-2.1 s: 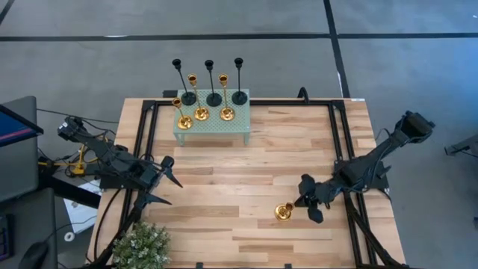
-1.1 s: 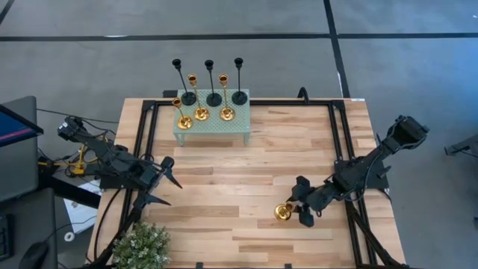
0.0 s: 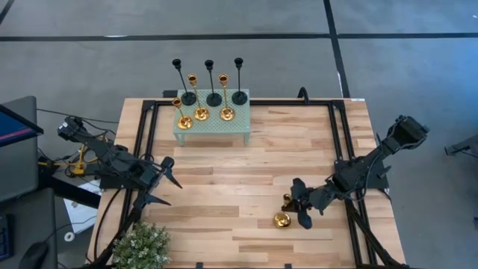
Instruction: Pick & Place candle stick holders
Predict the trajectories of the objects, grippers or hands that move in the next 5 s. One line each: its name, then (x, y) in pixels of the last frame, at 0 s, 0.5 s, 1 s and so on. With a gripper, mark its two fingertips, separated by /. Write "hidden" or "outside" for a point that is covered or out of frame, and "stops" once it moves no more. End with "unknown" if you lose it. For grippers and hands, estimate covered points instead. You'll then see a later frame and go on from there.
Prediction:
short gold candlestick holder: (283, 213) (274, 198) (259, 162) (249, 140) (244, 129) (240, 117) stops
robot's left gripper: (182, 189)/(172, 205) (182, 189)/(172, 205) (178, 198)/(164, 212) stops
robot's right gripper: (282, 210)/(282, 209) (273, 196)/(273, 196) (258, 162)/(258, 162) (248, 138)/(248, 138) (237, 120)/(237, 120) (238, 114)/(238, 114) (240, 112)/(240, 112) (239, 115)/(239, 115) (239, 115)/(240, 114) (239, 115)/(239, 114) (240, 117)/(242, 110)

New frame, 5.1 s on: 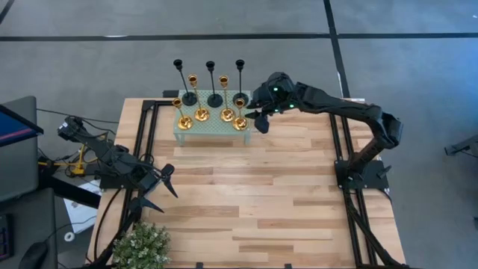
robot's left gripper: (178, 198)/(164, 212) (180, 194)/(168, 209) (182, 191)/(170, 206) (182, 191)/(171, 207) (186, 194)/(175, 210) (189, 195)/(178, 211) (196, 166)/(193, 184) (198, 162)/(197, 180) (201, 165)/(200, 182) (201, 174)/(200, 177) (190, 175)/(190, 175)
robot's right gripper: (243, 116)/(245, 109) (255, 135)/(256, 130) (255, 148)/(255, 148) (257, 152)/(257, 152) (266, 166)/(266, 166) (272, 168)/(272, 168) (274, 166)/(274, 166) (278, 164)/(278, 164) (278, 163)/(278, 163) (279, 163)/(279, 163) (292, 158)/(292, 158)

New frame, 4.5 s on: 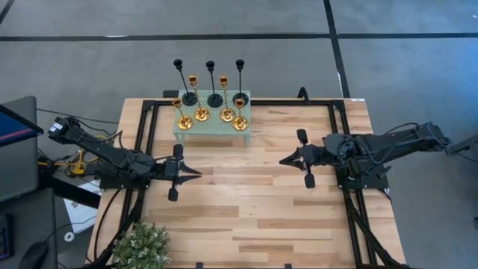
robot's left gripper: (201, 174)/(200, 177) (190, 175)/(190, 175) (175, 161)/(175, 161) (176, 164)/(176, 164) (176, 164)/(176, 164) (183, 173)/(182, 174) (189, 171)/(189, 172) (188, 175)/(188, 175) (181, 195)/(181, 196) stops
robot's right gripper: (279, 163)/(279, 163) (292, 158)/(292, 158) (301, 154)/(301, 154) (313, 150)/(313, 150) (320, 146)/(320, 146) (305, 154)/(305, 154) (300, 162)/(300, 162) (299, 161)/(299, 161) (297, 167)/(297, 167) stops

